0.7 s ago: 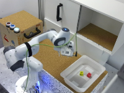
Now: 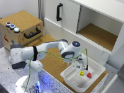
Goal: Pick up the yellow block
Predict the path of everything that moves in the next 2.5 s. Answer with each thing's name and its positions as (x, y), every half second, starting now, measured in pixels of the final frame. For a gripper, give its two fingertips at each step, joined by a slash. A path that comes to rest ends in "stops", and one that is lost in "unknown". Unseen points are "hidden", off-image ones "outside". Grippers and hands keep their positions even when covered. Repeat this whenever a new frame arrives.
gripper: (78, 65)/(69, 64) (82, 68)/(74, 67) (85, 69)/(77, 68) (86, 71)/(78, 70) (86, 71)/(78, 70) (87, 74)/(80, 73)

